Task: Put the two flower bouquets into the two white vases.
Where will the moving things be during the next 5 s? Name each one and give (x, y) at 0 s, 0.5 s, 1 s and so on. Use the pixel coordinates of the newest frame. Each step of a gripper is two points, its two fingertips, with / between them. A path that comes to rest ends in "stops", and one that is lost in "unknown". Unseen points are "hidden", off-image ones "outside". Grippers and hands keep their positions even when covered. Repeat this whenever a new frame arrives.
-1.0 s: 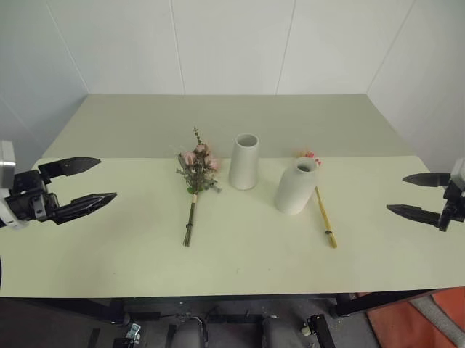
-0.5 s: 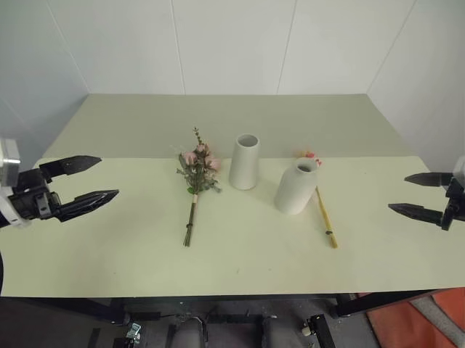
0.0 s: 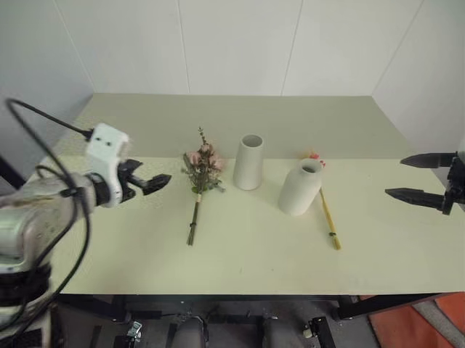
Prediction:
pink rose bouquet: (197, 178) (197, 178) (196, 174) (196, 168) (133, 85) (127, 36) (181, 40) (218, 50) (252, 63) (263, 84) (265, 90)
left gripper: (142, 163)/(171, 176) (185, 186)/(201, 196) (187, 185)/(198, 192) (188, 184)/(194, 187) (154, 108)/(158, 109) (166, 58)/(170, 56) (210, 66)/(214, 64) (238, 81)/(242, 80) (259, 100)/(263, 100) (248, 115)/(269, 126) (222, 121)/(243, 139)
right gripper: (400, 161)/(384, 191) (396, 159)/(382, 190) (399, 162)/(385, 192) (403, 164)/(388, 195) (401, 167)/(386, 197) (399, 169)/(382, 199) (409, 167)/(389, 199) (413, 170)/(391, 202) (413, 172)/(392, 204) (416, 170)/(393, 200) (406, 167)/(384, 194)

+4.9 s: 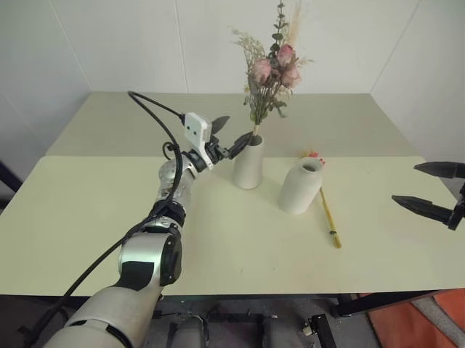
pink rose bouquet: (267, 90) (254, 91) (269, 88) (271, 95) (272, 98) (271, 98) stops
yellow wheat bouquet with pink flowers: (317, 189) (317, 189) (317, 189) (316, 189) (329, 169) (360, 112) (352, 94) (344, 77) (327, 101) (325, 117) (323, 117)
left gripper: (230, 117)/(254, 131) (191, 136)/(201, 173) (181, 175)/(182, 213) (177, 174)/(180, 214) (169, 162)/(174, 203) (156, 145)/(165, 187) (149, 147)/(159, 189) (143, 149)/(153, 190) (139, 150)/(150, 191) (133, 149)/(145, 189) (113, 151)/(129, 191)
right gripper: (413, 167)/(392, 196) (376, 167)/(355, 185) (338, 182)/(319, 193) (323, 191)/(314, 197) (333, 178)/(329, 182) (365, 132)/(362, 137) (348, 124)/(345, 127) (332, 115)/(328, 117) (322, 123)/(309, 130) (375, 137)/(353, 157) (410, 156)/(394, 185)

